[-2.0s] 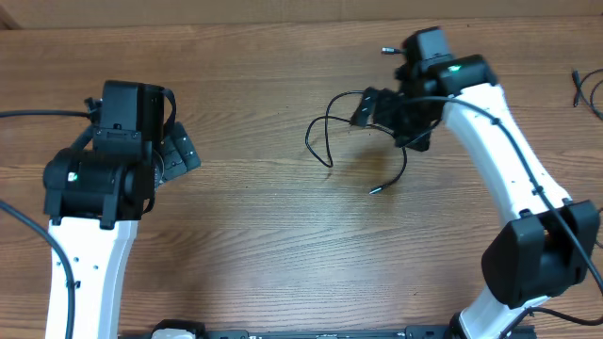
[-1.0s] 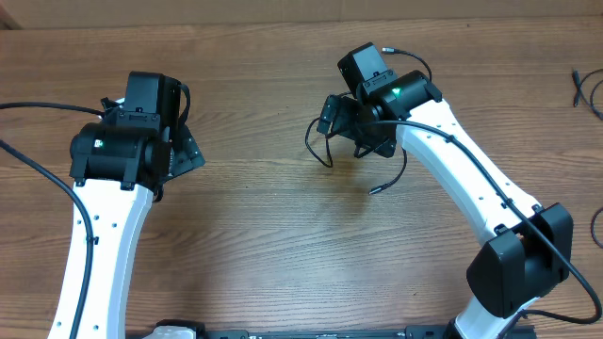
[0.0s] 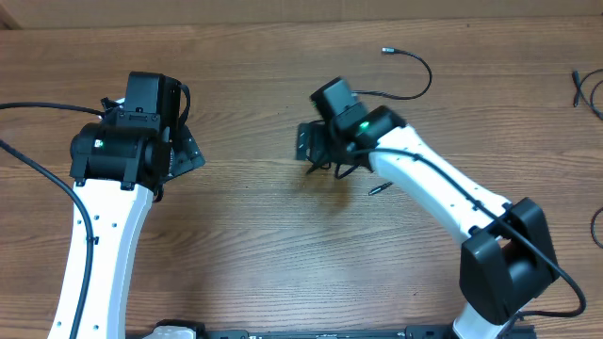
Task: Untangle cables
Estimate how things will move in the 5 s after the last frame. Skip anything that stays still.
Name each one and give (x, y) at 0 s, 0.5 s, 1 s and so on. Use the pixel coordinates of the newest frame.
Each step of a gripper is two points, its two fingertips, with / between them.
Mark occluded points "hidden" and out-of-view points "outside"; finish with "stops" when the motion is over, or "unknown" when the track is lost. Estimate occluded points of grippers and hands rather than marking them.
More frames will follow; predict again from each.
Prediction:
long black cable: (371, 119) (371, 119) (375, 119) (380, 117) (420, 98) (465, 81) (478, 85) (481, 91) stops
robot's right gripper: (300, 148)/(343, 151) (291, 160)/(334, 157) (317, 151)/(318, 151) (324, 144)/(324, 144) (415, 84)/(415, 84) (553, 16)/(553, 16) (498, 56)/(520, 62) (519, 46)/(565, 72) (418, 107)/(459, 127) (429, 131)/(476, 145) (430, 158)/(476, 176)

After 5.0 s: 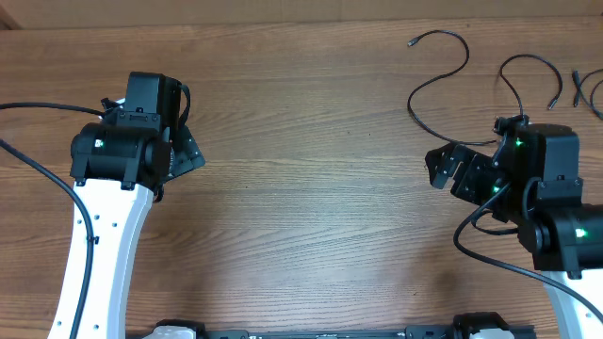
robot's right gripper: (430, 158)/(476, 176) (424, 168)/(469, 187) (418, 174)/(462, 193) (433, 180)/(477, 200) (448, 172)/(494, 186) (430, 170)/(471, 176) (426, 163)/(466, 161) (427, 179)/(469, 169) (427, 178)/(469, 168) (425, 181)/(466, 172) (435, 194)/(479, 181)

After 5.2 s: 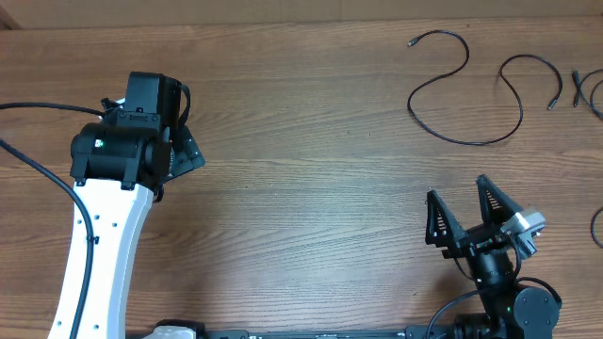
robot's left gripper: (126, 179)/(180, 155) (126, 179)/(180, 155) (126, 179)/(180, 155) (126, 179)/(180, 155) (126, 179)/(180, 155) (126, 179)/(180, 155) (126, 179)/(180, 155) (126, 179)/(180, 155) (127, 169)/(180, 144) (158, 145)/(207, 119) (162, 145)/(210, 119)
robot's right gripper: (434, 192)/(478, 177) (434, 191)/(479, 175) (432, 190)/(476, 177) (426, 192)/(467, 185) (428, 192)/(469, 188) stops

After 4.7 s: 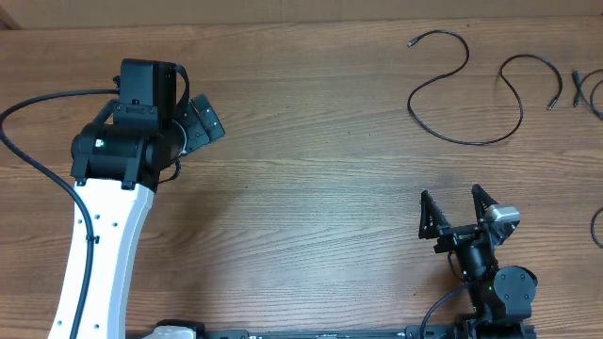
robot's left gripper: (161, 145)/(209, 119) (162, 145)/(210, 119) (160, 145)/(209, 119) (119, 165)/(174, 136) (68, 256)/(124, 240) outside/(147, 333) outside/(147, 334) outside outside stops

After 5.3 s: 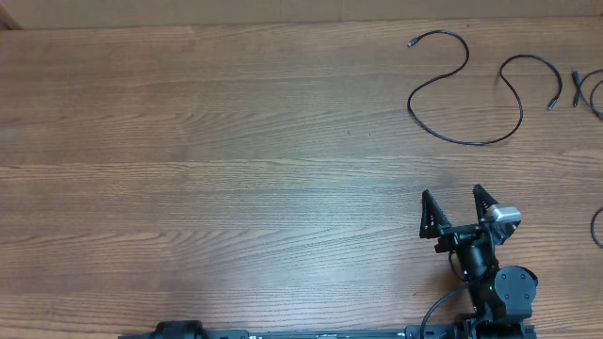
robot's left gripper: outside outside (65, 302)/(113, 279) (99, 230)/(141, 206) (103, 214)/(147, 191) (119, 209)/(160, 187) (139, 207)/(189, 194) (142, 205)/(193, 195) stops

